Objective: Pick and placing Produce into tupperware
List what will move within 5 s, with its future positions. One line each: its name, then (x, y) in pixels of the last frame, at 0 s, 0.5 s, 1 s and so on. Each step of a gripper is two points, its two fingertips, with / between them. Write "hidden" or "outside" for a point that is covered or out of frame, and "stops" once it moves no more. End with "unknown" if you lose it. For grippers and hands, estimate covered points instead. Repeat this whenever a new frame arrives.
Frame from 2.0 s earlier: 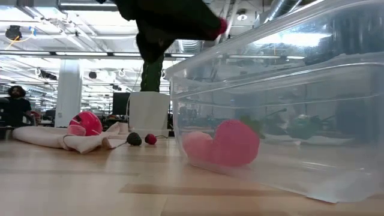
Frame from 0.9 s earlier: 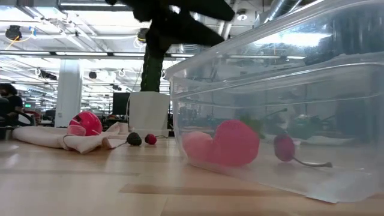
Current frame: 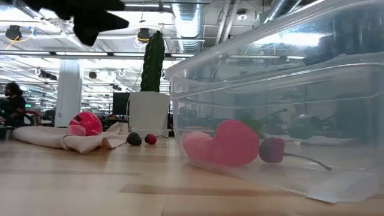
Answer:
small pink peach: hidden hidden hidden hidden hidden hidden hidden hidden hidden (228, 95) (231, 52)
robot's left gripper: (128, 23)/(124, 9) (103, 28)/(90, 15) (104, 26)/(93, 14) (115, 42)/(108, 32) (116, 44)/(108, 36) (115, 46)/(108, 37) (115, 46)/(108, 37) (115, 47)/(108, 39) (115, 53)/(107, 44) (115, 58)/(109, 50) (117, 60)/(112, 52)
robot's right gripper: (317, 51)/(305, 59) (284, 59)/(280, 66) (254, 79)/(255, 84) (242, 103)/(243, 107) (240, 114)/(240, 120) (241, 125)/(241, 128) (241, 142)/(242, 143) (241, 145)/(241, 146) (230, 133)/(230, 134) (223, 103)/(222, 106) (234, 45)/(230, 55)

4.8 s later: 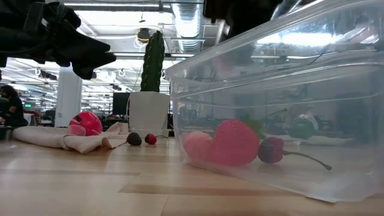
dark red cherry with stem: (271, 150) (271, 150) (286, 157) (283, 154) (280, 151) stops
small pink peach: (225, 67) (241, 29) (297, 147) (295, 147) stops
robot's left gripper: (116, 59)/(111, 51) (116, 61)/(112, 52) (116, 62)/(112, 53) (117, 63)/(114, 55) (117, 64)/(115, 56) (117, 65)/(115, 57) (116, 70)/(114, 63) stops
robot's right gripper: (227, 71)/(224, 77) (246, 42)/(239, 56) (233, 43)/(225, 66) (195, 60)/(196, 74) (192, 73)/(194, 82) (209, 85)/(210, 91) (209, 123)/(210, 125) (205, 127)/(207, 129) (206, 136)/(207, 138) (209, 147)/(209, 147) (207, 146)/(207, 146)

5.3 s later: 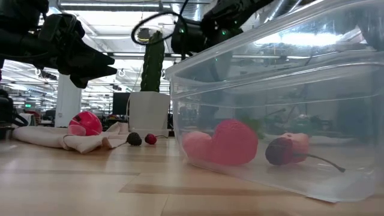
dark blackberry: (204, 124) (203, 96) (220, 67) (266, 136) (262, 151) stops
robot's right gripper: (201, 131)/(202, 132) (205, 100)/(205, 102) (224, 78)/(224, 81) (238, 70)/(237, 81) (211, 89)/(212, 94) (189, 95)/(192, 98) (180, 105)/(184, 108) (178, 120)/(182, 122) (187, 147)/(189, 145) (188, 147)/(190, 146) (190, 128)/(191, 128)

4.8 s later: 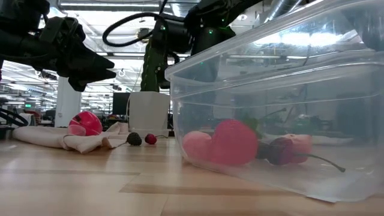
red toy fruit: hidden (190, 99) (194, 62) (206, 75) (217, 94) (224, 128) (227, 133) stops
large strawberry with green leaves: (235, 142) (235, 142) (235, 142) (235, 142) (236, 142) (241, 143) (244, 143) stops
robot's left gripper: (116, 76)/(114, 68) (116, 76)/(114, 68) (116, 76)/(114, 68) (116, 76)/(114, 68) (115, 78)/(114, 69) (114, 82)/(113, 74) (114, 81)/(113, 73) (115, 80)/(114, 72) (114, 83)/(115, 76) (116, 78)/(116, 70) (116, 78)/(118, 70)
robot's right gripper: (188, 142)/(189, 141) (189, 101)/(190, 103) (194, 67)/(195, 71) (214, 50)/(215, 57) (211, 56)/(217, 69) (178, 29)/(188, 48) outside outside outside/(275, 5) (292, 30)/(282, 47) (291, 56)/(283, 68)

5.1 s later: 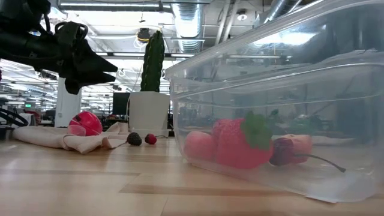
robot's left gripper: (116, 78)/(118, 70) (116, 75)/(119, 67) (116, 75)/(119, 67) (117, 72)/(119, 63) (137, 54)/(138, 44) (154, 63)/(157, 55) (151, 100)/(156, 97) (155, 107)/(161, 104) (169, 118)/(175, 116) (160, 129)/(166, 130) (159, 131)/(164, 132)
robot's right gripper: (291, 61)/(282, 71) (308, 39)/(287, 56) (313, 21)/(297, 36) (322, 29)/(306, 43) (319, 33)/(304, 46) (320, 38)/(305, 51) (320, 38)/(305, 51) (320, 38)/(305, 51) (321, 41)/(305, 53) (322, 44)/(306, 56) (322, 45)/(306, 56)

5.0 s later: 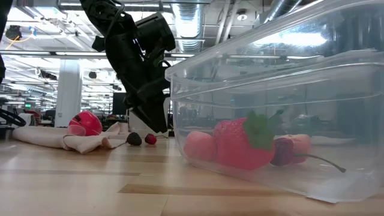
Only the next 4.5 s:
red cherry with stem: (151, 139) (145, 138) (136, 138) hidden hidden (151, 127) (182, 76) (204, 27) (214, 53) hidden
robot's left gripper: (159, 131)/(164, 132) (158, 137)/(163, 138) (156, 140)/(161, 141) (148, 139)/(151, 142) (147, 139)/(148, 141) (163, 132)/(163, 132) (217, 66)/(217, 66) (223, 8)/(223, 8) (245, 42)/(245, 41) (244, 50)/(247, 40)
robot's right gripper: (322, 45)/(306, 56) (322, 45)/(306, 56) (322, 45)/(306, 56) (322, 45)/(306, 56) (322, 45)/(306, 56) (322, 45)/(306, 56) (322, 45)/(306, 56) (322, 45)/(306, 56) (323, 50)/(307, 61) (323, 53)/(307, 64)

